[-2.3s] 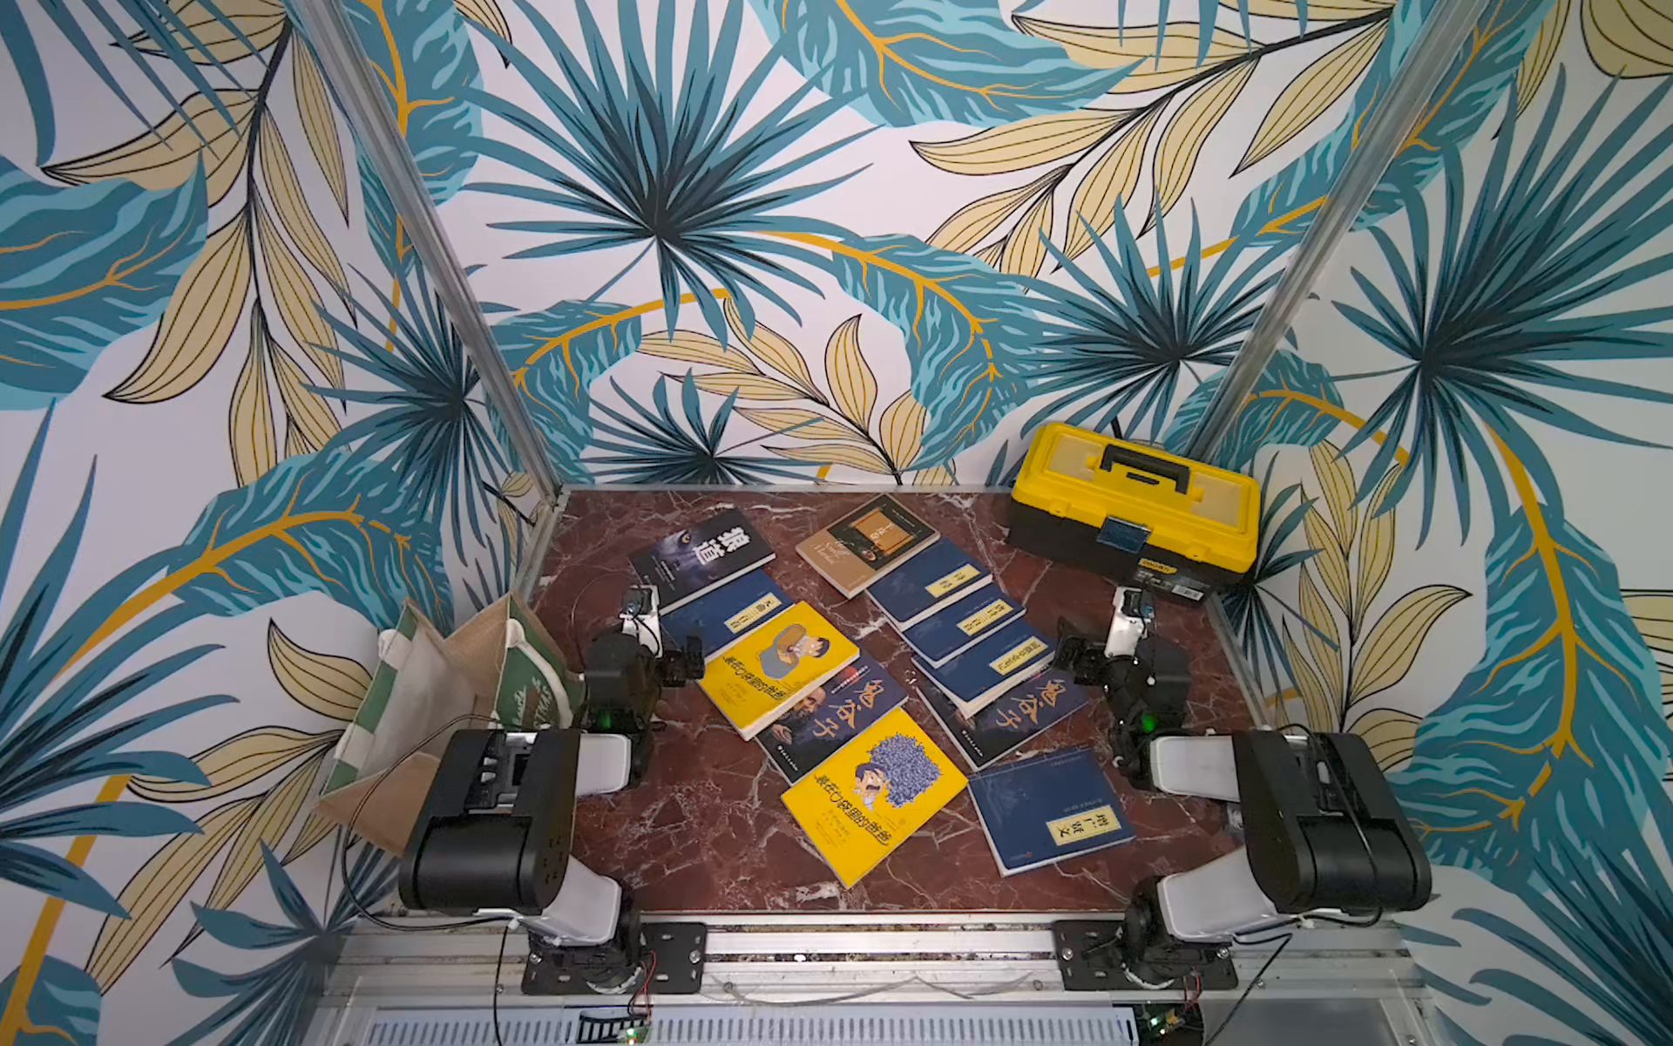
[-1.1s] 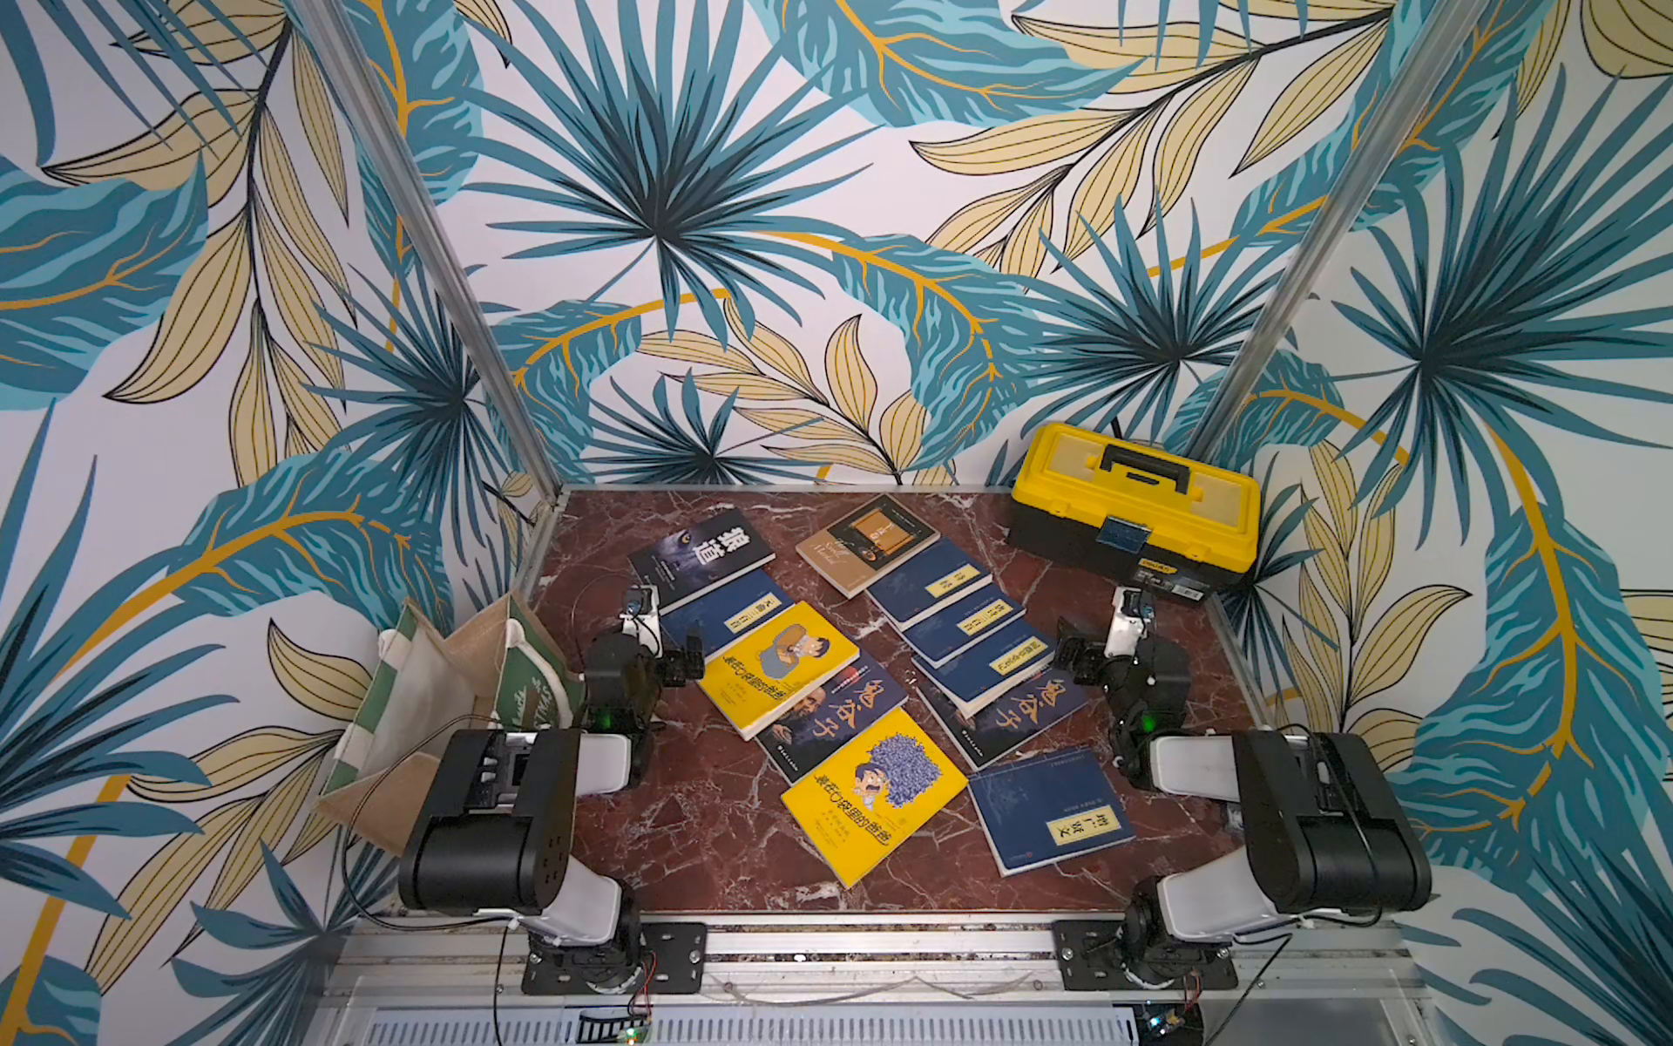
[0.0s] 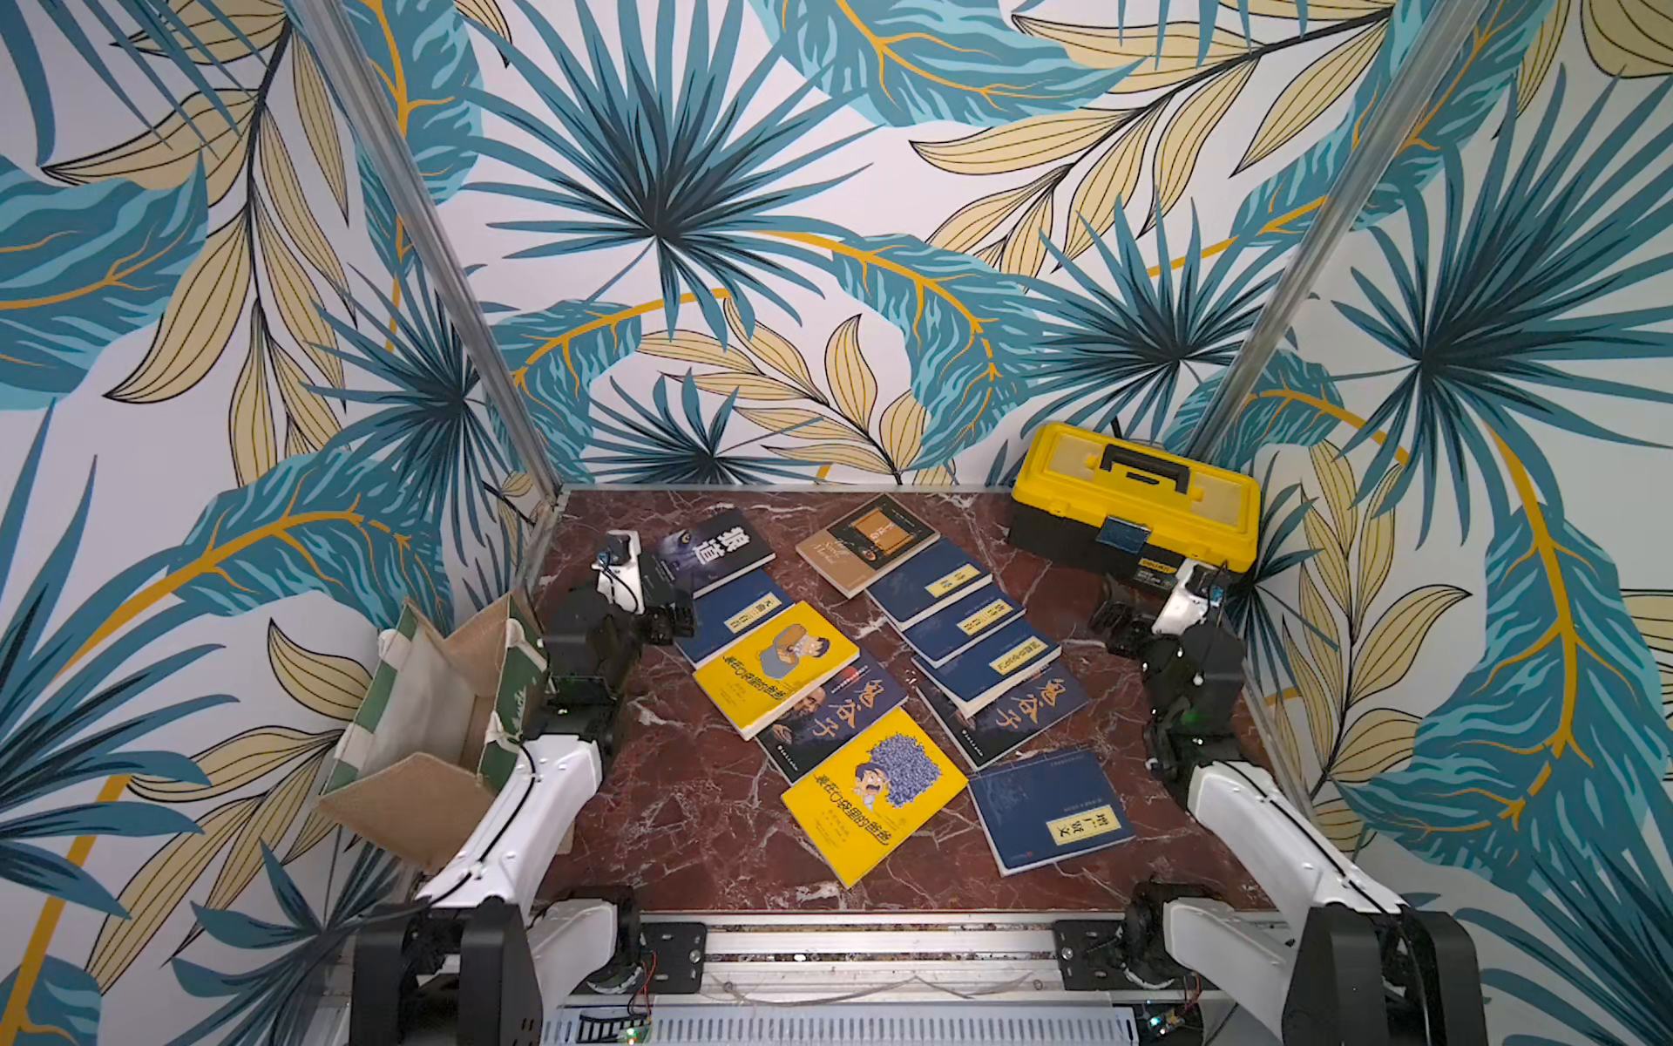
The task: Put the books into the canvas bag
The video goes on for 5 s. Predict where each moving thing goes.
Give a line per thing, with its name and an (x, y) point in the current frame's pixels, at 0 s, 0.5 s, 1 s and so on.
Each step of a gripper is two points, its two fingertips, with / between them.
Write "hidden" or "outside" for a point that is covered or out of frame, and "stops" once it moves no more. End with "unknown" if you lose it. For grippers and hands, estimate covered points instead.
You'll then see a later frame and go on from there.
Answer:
tan and green canvas bag: (450, 737) (454, 737) (464, 737) (520, 726) (579, 711) (596, 706) stops
yellow book with cartoon boy: (776, 667) (776, 667) (776, 667) (776, 667) (776, 667) (776, 667) (776, 667) (775, 667) (772, 665) (776, 652) (799, 610)
robot's left gripper: (617, 568)/(686, 572) (497, 557)/(587, 540) (494, 661)/(557, 630) (592, 650)/(593, 650) (647, 621)/(659, 615) (683, 579)/(715, 572) (758, 621)/(783, 620) (756, 671)/(776, 666) (772, 660)/(789, 654) (781, 659)/(798, 653) (770, 603)/(800, 598)
robot's right gripper: (1107, 578)/(1172, 596) (1022, 560)/(1081, 577) (873, 601)/(933, 597) (913, 607)/(979, 599) (913, 623)/(957, 630) (854, 657)/(884, 669) (812, 664)/(842, 682) (787, 675)/(825, 699) (784, 664)/(808, 687) (807, 658)/(813, 663) (831, 601)/(837, 603)

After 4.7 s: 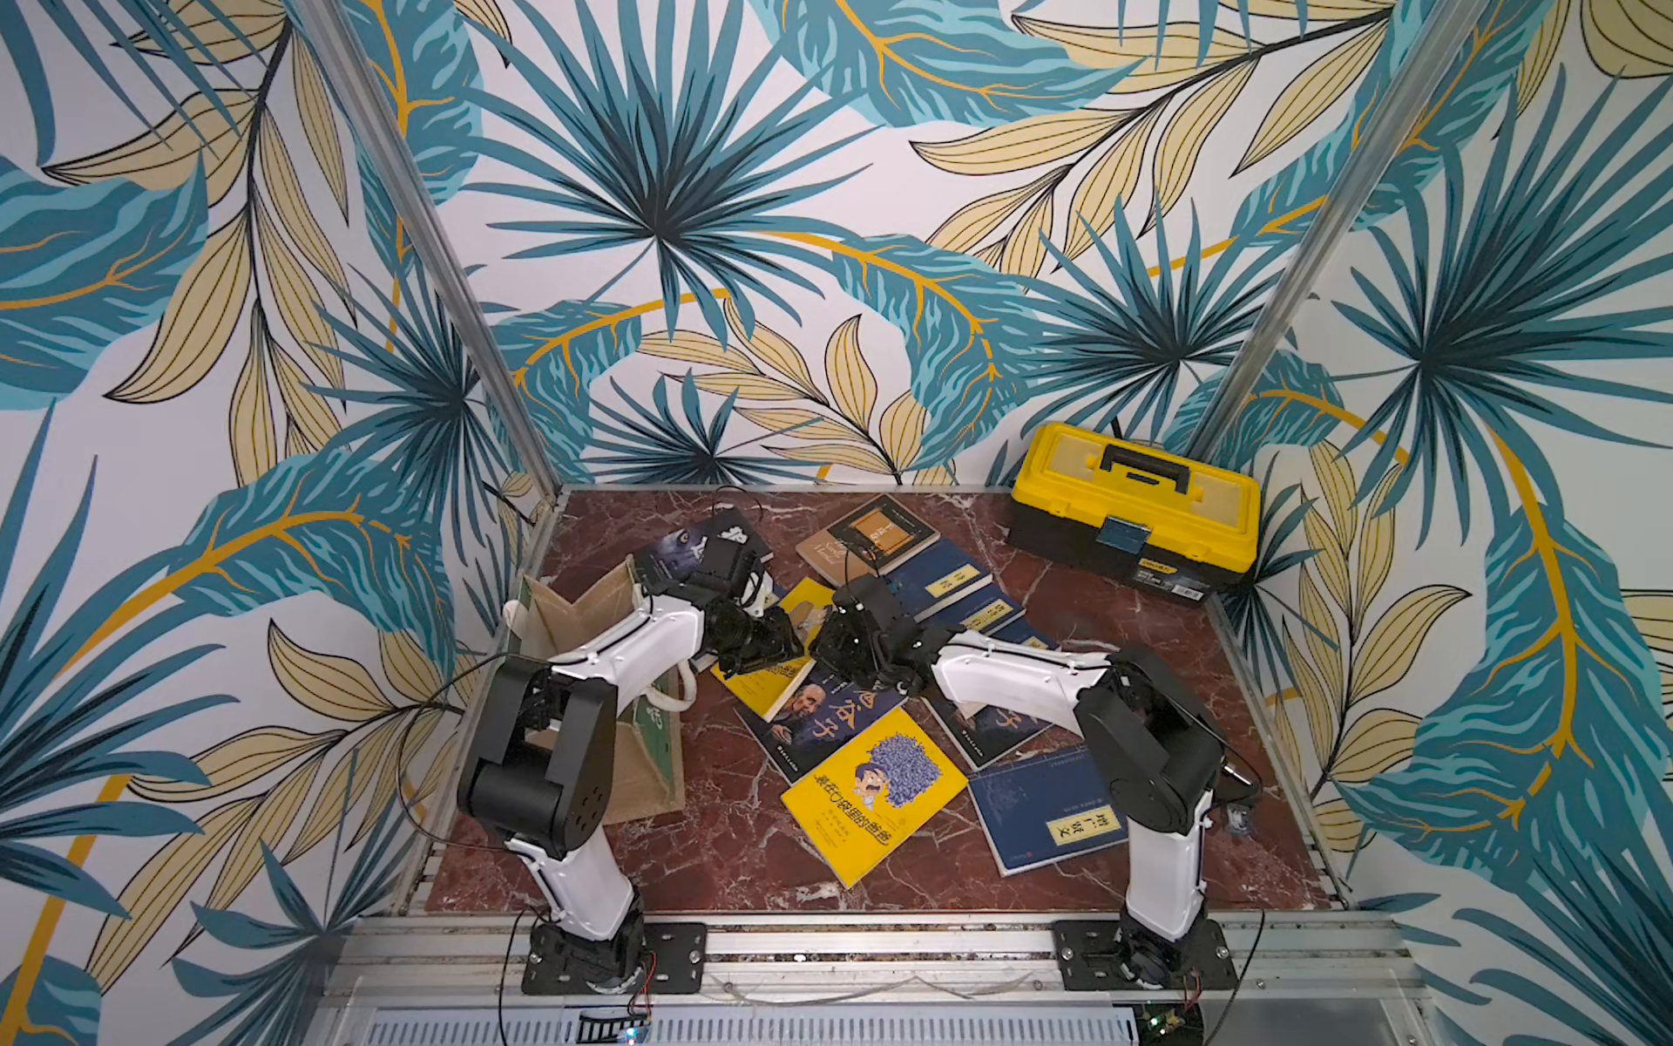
yellow book with cartoon boy: (779, 646) (813, 586) (829, 575) (813, 566) (766, 558) (605, 545) (593, 571) (603, 617) (613, 643) (624, 654) (627, 666)
robot's left gripper: (779, 658)/(802, 651) (748, 572)/(790, 571) (748, 554)/(781, 562) (780, 577)/(790, 579) (753, 573)/(758, 574) (567, 583)/(578, 582) (574, 609)/(585, 608) (580, 650)/(590, 649) (601, 661)/(611, 660) (600, 677)/(610, 676) (619, 681)/(629, 680)
robot's right gripper: (813, 644)/(818, 648) (843, 586)/(850, 586) (868, 571)/(872, 571) (858, 560)/(861, 559) (852, 537)/(869, 535) (743, 527)/(774, 527) (628, 622)/(668, 615) (644, 632)/(674, 627) (640, 648)/(665, 641) (673, 654)/(674, 654) (687, 640)/(688, 640)

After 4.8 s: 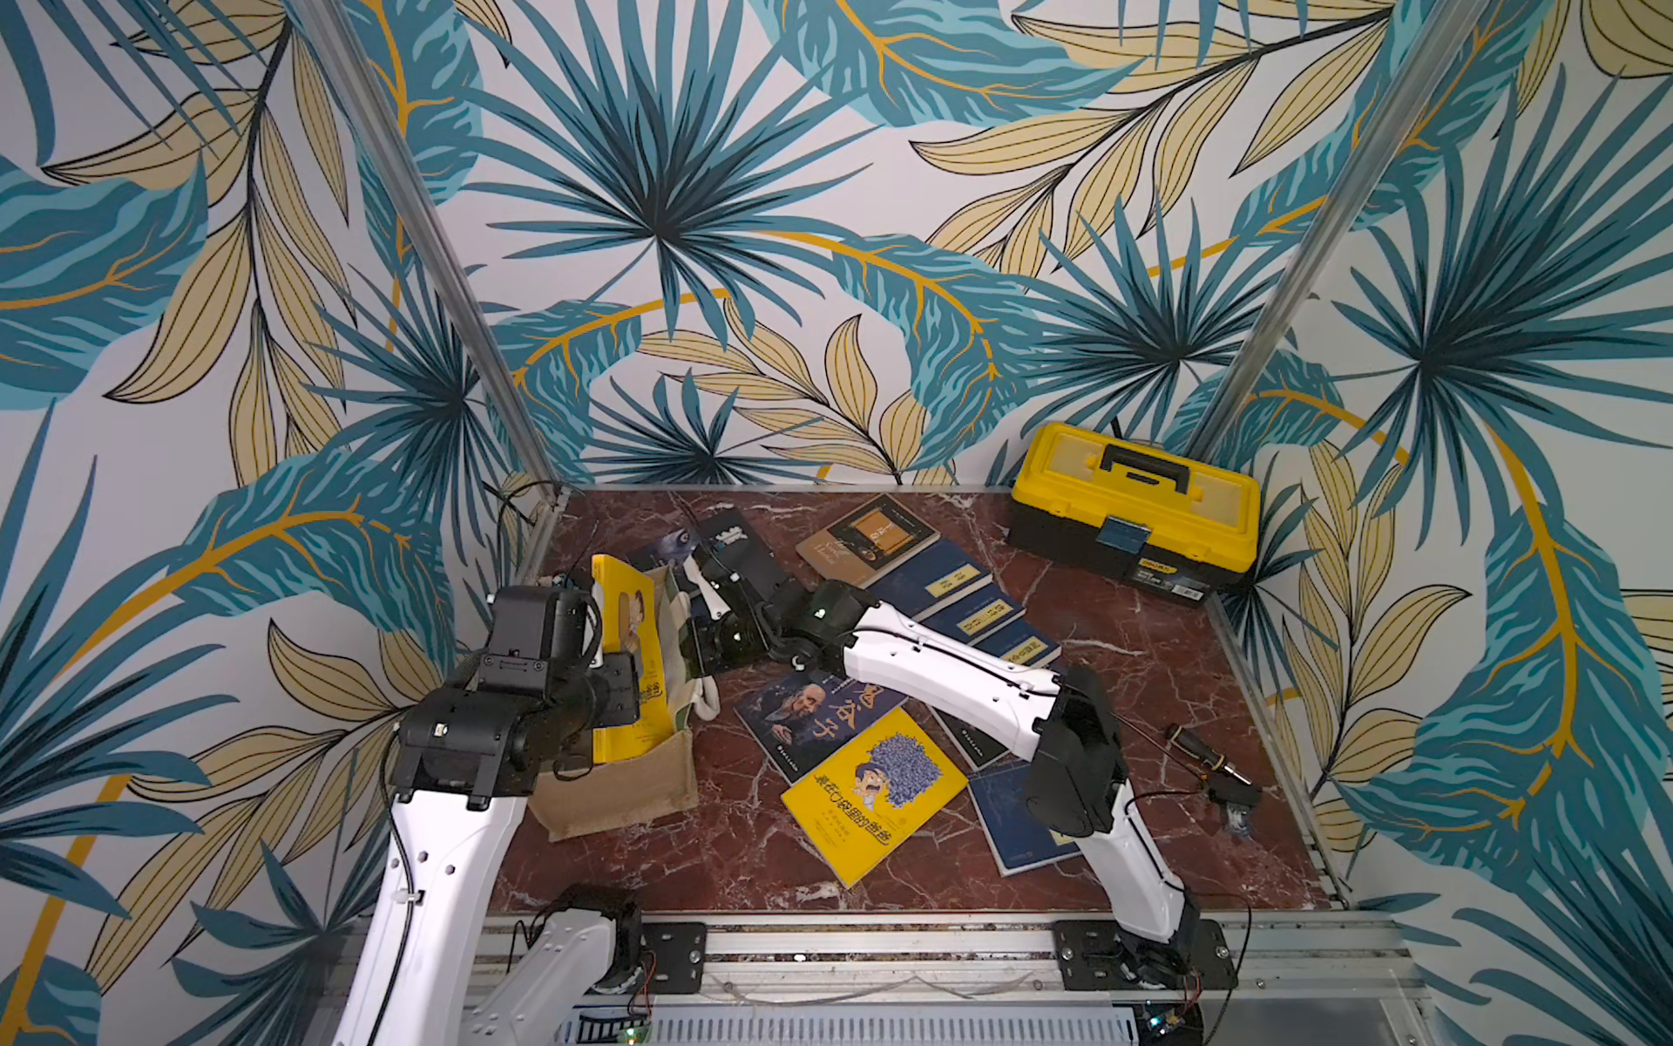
yellow book with cartoon boy: (630, 662) (622, 672) (627, 685) (622, 688) (617, 693) (617, 702) stops
robot's left gripper: (611, 680)/(621, 679) (608, 683)/(617, 682) (640, 687)/(648, 684) (637, 717)/(644, 713) (614, 684)/(647, 665) (636, 660)/(651, 651) (632, 652)/(650, 641) (726, 641)/(750, 640) (811, 742)/(839, 746) (854, 770)/(884, 772) (851, 726)/(885, 724)
robot's right gripper: (684, 647)/(685, 647) (685, 640)/(686, 640) (677, 641)/(678, 641) (677, 644)/(678, 644) (677, 644)/(678, 643) (674, 641)/(675, 641) (681, 639)/(717, 631) (825, 666)/(865, 668) (907, 757)/(949, 774) (895, 753)/(934, 777) (899, 739)/(942, 755)

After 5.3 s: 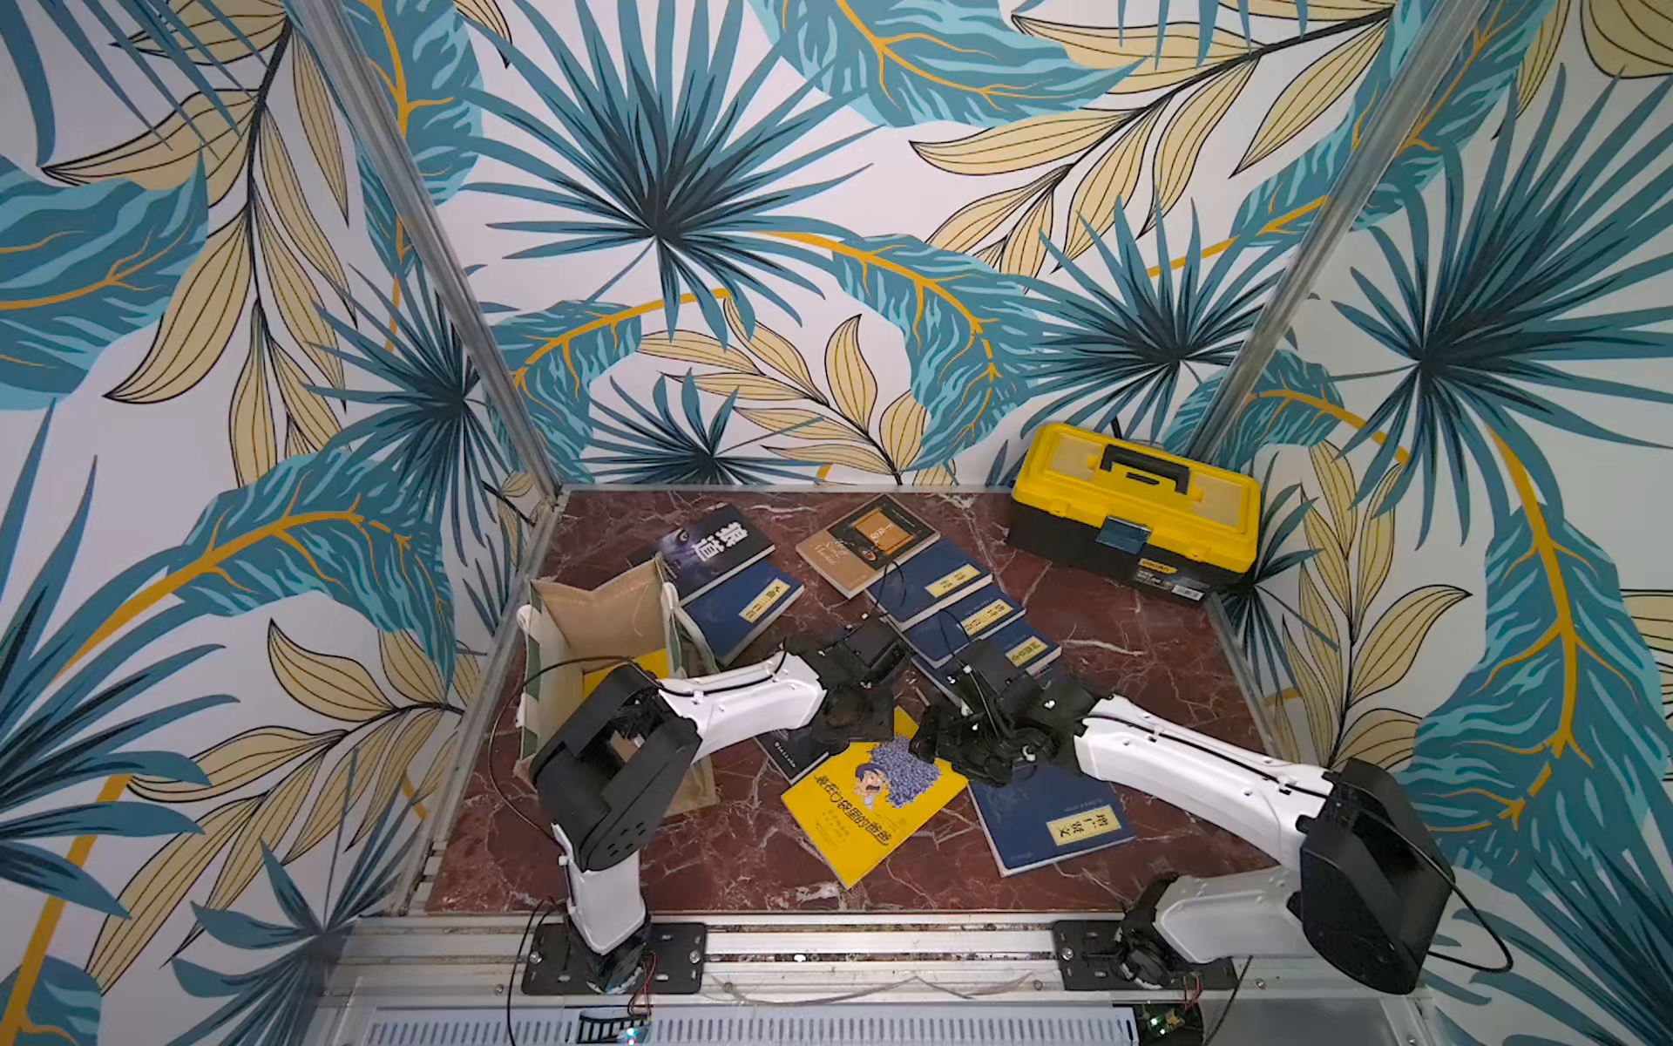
yellow book with purple-haired figure: (873, 795) (873, 804) (867, 810) (865, 805) (865, 798) (848, 699) (831, 609) (825, 571) (819, 562) stops
robot's left gripper: (848, 728)/(883, 726) (844, 755)/(877, 759) (838, 765)/(869, 765) (849, 755)/(868, 753) (866, 744)/(873, 744) (846, 642)/(853, 643) (808, 550)/(813, 552) (800, 509)/(803, 511) (763, 507)/(767, 507) (774, 510)/(777, 510) (780, 498)/(781, 499)
robot's right gripper: (912, 749)/(955, 765) (922, 798)/(966, 818) (904, 802)/(931, 816) (904, 797)/(923, 807) (892, 775)/(915, 787) (930, 667)/(970, 675) (888, 579)/(924, 571) (879, 536)/(870, 541) (919, 545)/(930, 535) (890, 562)/(904, 550) (877, 566)/(890, 553)

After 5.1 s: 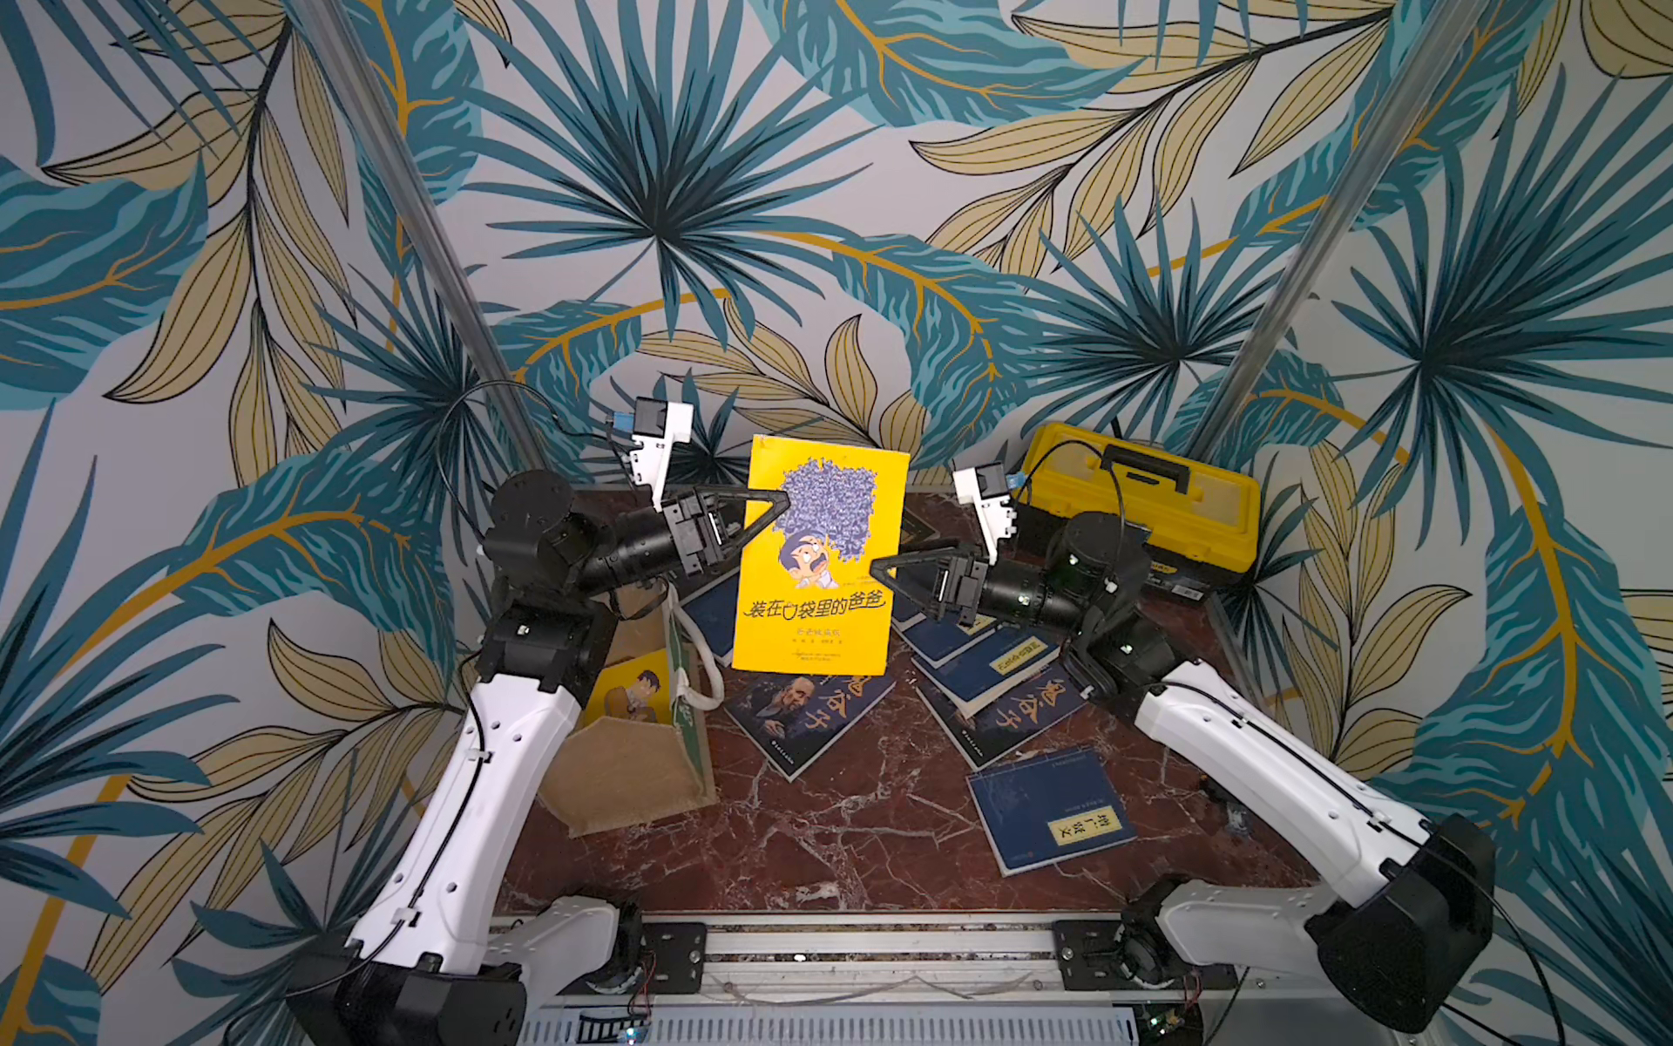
yellow book with purple-haired figure: (821, 554) (821, 557) (819, 562) (791, 581) (666, 631) (610, 624) (614, 626) (623, 658) (623, 670) (622, 678) (623, 685)
robot's left gripper: (781, 496)/(783, 497) (784, 501)/(786, 502) (782, 530)/(788, 529) (762, 570)/(764, 570) (617, 633)/(627, 633) (586, 599)/(597, 599) (609, 617)/(619, 617) (605, 647)/(615, 646) (628, 653)/(636, 652) (637, 679)/(644, 675) (596, 656)/(627, 644)
robot's right gripper: (872, 565)/(883, 553) (866, 555)/(866, 554) (869, 554)/(870, 553) (857, 546)/(866, 543) (751, 570)/(781, 565) (648, 622)/(686, 611) (670, 636)/(709, 623) (670, 649)/(691, 641) (683, 651)/(683, 651) stops

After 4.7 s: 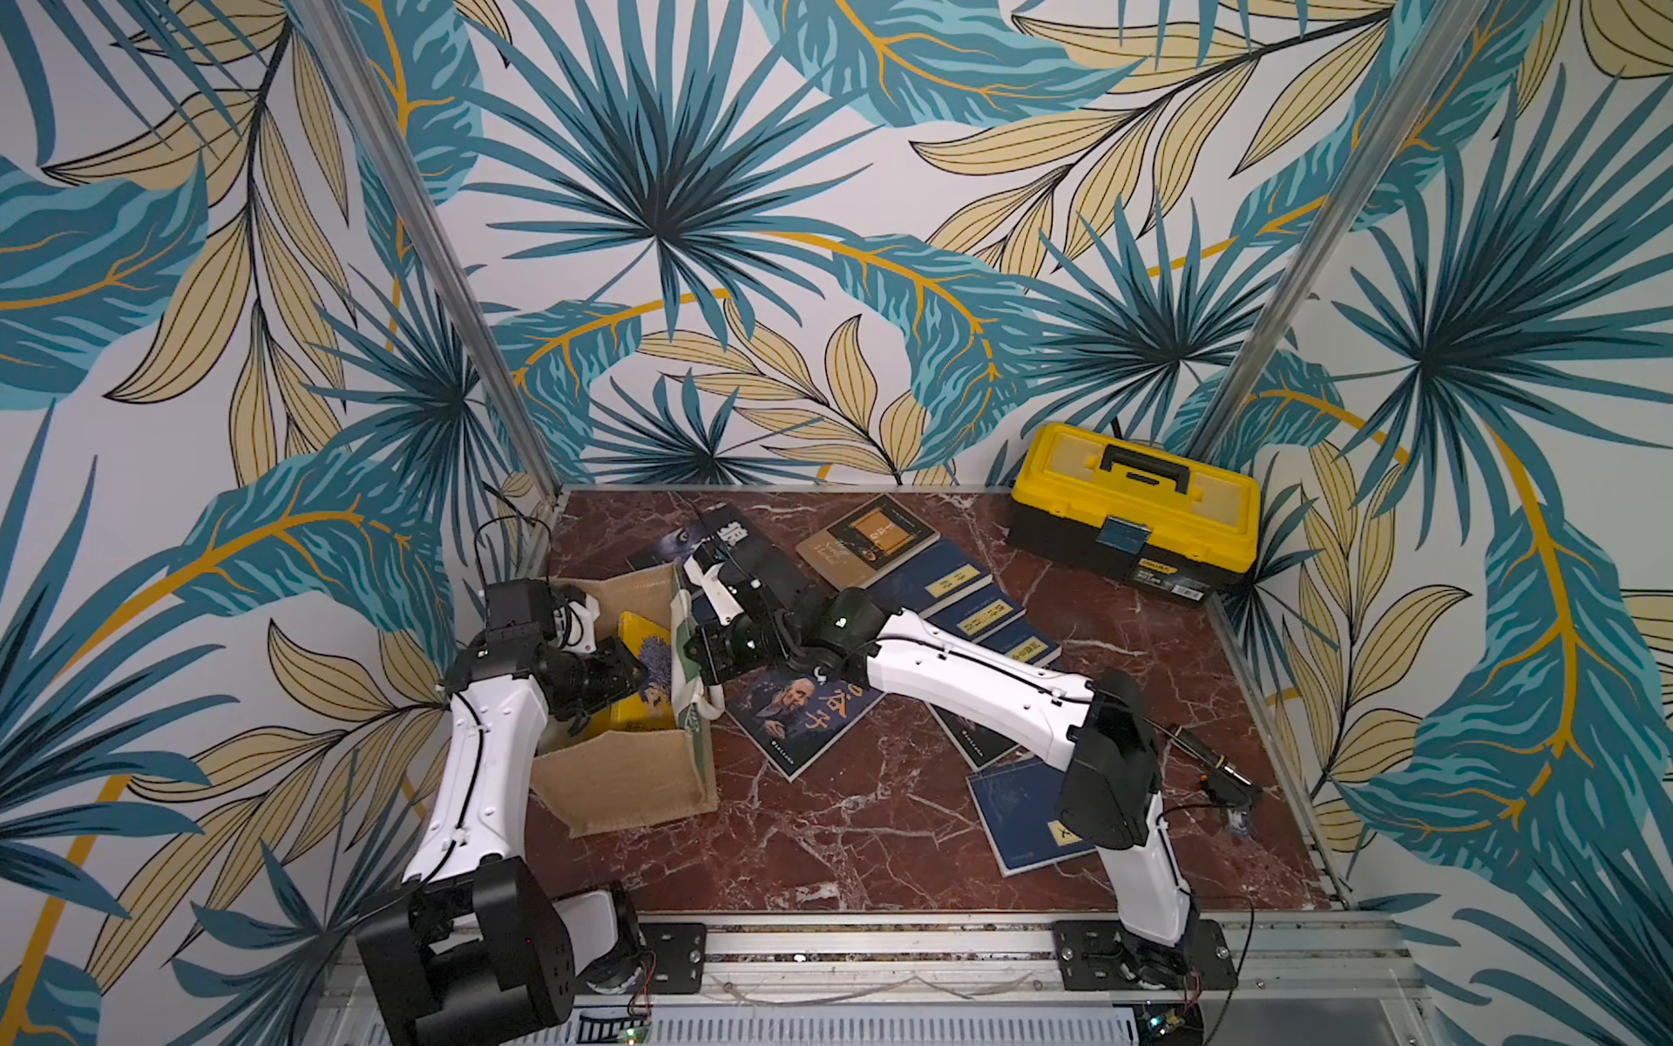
dark book with old man's portrait: (813, 701) (813, 701) (813, 701) (813, 701) (813, 701) (813, 703) (819, 708) (837, 717) (843, 719) (851, 716) (857, 714)
robot's left gripper: (625, 682)/(646, 672) (597, 641)/(622, 632) (635, 606)/(657, 602) (759, 595)/(793, 598) (800, 642)/(834, 645) (771, 658)/(804, 657) (774, 692)/(806, 687) (807, 709)/(835, 698) (789, 723)/(817, 709) (800, 732)/(819, 719) (810, 726)/(824, 715)
robot's right gripper: (686, 650)/(687, 649) (685, 649)/(686, 648) (692, 638)/(721, 627) (818, 636)/(853, 637) (836, 691)/(867, 704) (830, 699)/(863, 715) (847, 694)/(875, 708) (873, 691)/(895, 697) (878, 713)/(895, 718) stops

